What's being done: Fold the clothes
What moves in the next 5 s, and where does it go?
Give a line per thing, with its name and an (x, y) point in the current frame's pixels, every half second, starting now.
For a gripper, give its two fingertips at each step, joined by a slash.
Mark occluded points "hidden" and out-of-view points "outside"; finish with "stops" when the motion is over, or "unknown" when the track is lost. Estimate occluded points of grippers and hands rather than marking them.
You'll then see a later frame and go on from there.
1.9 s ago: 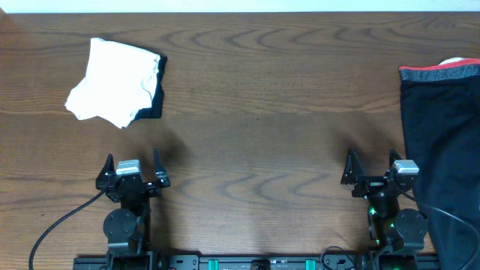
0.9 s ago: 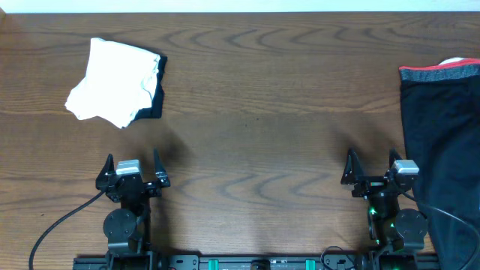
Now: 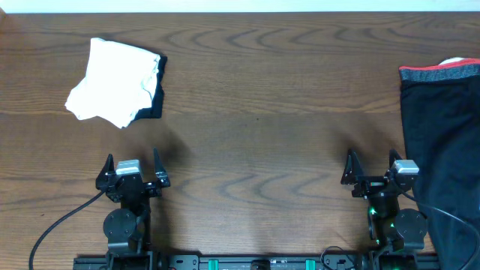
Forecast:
robot's right gripper: (351, 149)/(389, 150) (351, 149)/(389, 150) (351, 149)/(389, 150) (351, 149)/(389, 150) (351, 149)/(389, 149) (374, 137)/(416, 141) (396, 109)/(446, 121) (404, 74)/(455, 84) (433, 61)/(478, 71) (408, 74)/(440, 77) (399, 79)/(421, 79)

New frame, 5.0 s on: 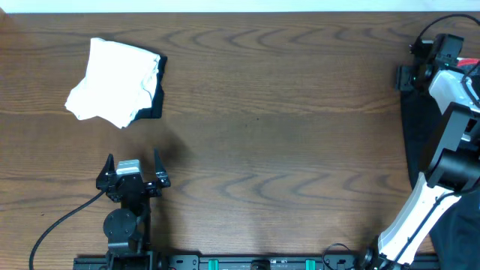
black leggings with red waistband: (445, 151) (444, 150) (443, 149) (434, 143) (372, 138) (316, 139) (295, 140) stops
robot's left gripper: (113, 155)/(154, 150) (113, 155)/(154, 150) (113, 155)/(154, 150) (113, 155)/(154, 150) (113, 155)/(154, 150) (113, 155)/(154, 150) (113, 155)/(154, 149) (114, 155)/(155, 149) (129, 126)/(172, 130) (180, 46)/(217, 60) (196, 55)/(226, 66)
robot's right gripper: (399, 79)/(421, 79) (404, 77)/(409, 77) (411, 73)/(411, 73) (381, 47)/(381, 47) (251, 56)/(251, 56) (158, 141)/(159, 141) (159, 143)/(180, 115) (279, 79)/(315, 69) (344, 82)/(383, 84) (358, 92)/(397, 98) (358, 92)/(397, 98)

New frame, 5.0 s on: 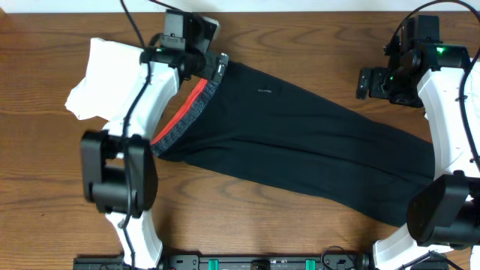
black leggings with red waistband: (295, 140) (295, 140) (294, 140) (292, 138) (280, 132) (275, 130) (275, 130) (275, 130) (275, 129) (276, 127) (277, 125)
robot's left gripper: (196, 55)/(226, 66) (204, 75)/(225, 83) (205, 76)/(223, 83) (204, 69)/(215, 74) (177, 64)/(194, 67) (178, 51)/(209, 56) (168, 58)/(207, 65) (169, 89)/(206, 91) (170, 94)/(207, 96) stops
robot's right gripper: (358, 92)/(397, 98) (358, 92)/(397, 98) (358, 92)/(397, 98) (358, 92)/(397, 98) (358, 92)/(397, 98) (358, 92)/(397, 98) (358, 91)/(397, 98) (365, 95)/(387, 100) (397, 124)/(397, 124) (384, 133)/(384, 133) (399, 113)/(399, 113)

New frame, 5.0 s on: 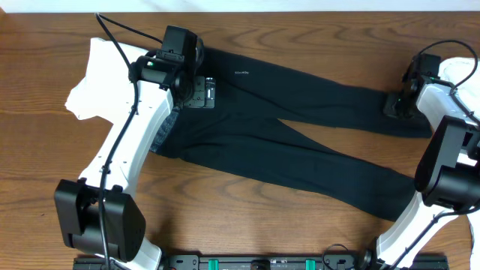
robot's left gripper: (170, 94)/(207, 96) (171, 93)/(207, 95) (153, 97)/(190, 96) (151, 95)/(188, 93) (151, 96)/(188, 94) (147, 107)/(185, 103) (143, 124)/(182, 114) (149, 136)/(186, 126) (149, 136)/(186, 125) (140, 159)/(172, 141) (155, 171)/(181, 149)
robot's right gripper: (399, 113)/(399, 113) (388, 114)/(411, 120) (392, 159)/(392, 159) (384, 195)/(384, 195) (402, 167)/(402, 167) (396, 169)/(405, 174) (404, 172)/(425, 190) (416, 186)/(430, 208) (418, 193)/(420, 197) (420, 194)/(420, 194) (421, 193)/(421, 193)

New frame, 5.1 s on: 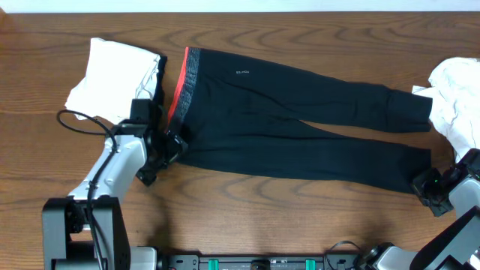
black leggings with red waistband: (280, 120) (280, 120) (280, 120) (280, 120) (281, 119) (283, 110) (291, 100) (291, 97) (289, 94) stops
robot's left gripper: (156, 174)/(181, 151) (158, 170)/(181, 149) (158, 167)/(178, 148) (165, 157)/(170, 152) (168, 150)/(170, 148) (165, 119)/(166, 118) (164, 88)/(165, 88) (169, 82)/(170, 81) (170, 60)/(170, 59) (175, 52)/(176, 52) (175, 50)/(176, 50)
robot's right gripper: (421, 193)/(421, 193) (417, 186)/(424, 196) (425, 193)/(426, 194) (425, 194)/(425, 194) (428, 184)/(428, 184) (440, 151)/(440, 151) (448, 134)/(448, 134) (450, 121)/(450, 121) (446, 107)/(446, 107) (450, 110)/(450, 110) (442, 114)/(442, 114)

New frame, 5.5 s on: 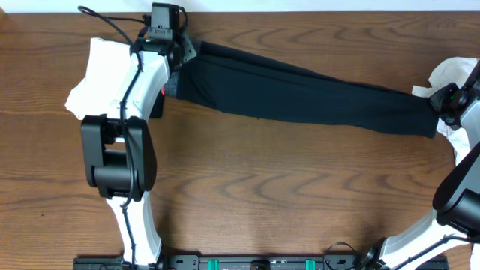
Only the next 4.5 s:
robot's left gripper: (179, 51)/(179, 51) (176, 46)/(182, 43) (171, 40)/(196, 31) (181, 72)/(203, 66) (168, 80)/(193, 71) (132, 104)/(169, 84) stops
robot's right gripper: (444, 106)/(444, 106) (425, 91)/(442, 110) (416, 73)/(434, 84) (348, 69)/(359, 69) (296, 69)/(310, 59) (268, 70)/(280, 53) (262, 79)/(270, 66) (263, 83)/(267, 76) (265, 72)/(265, 72) (270, 62)/(270, 62)

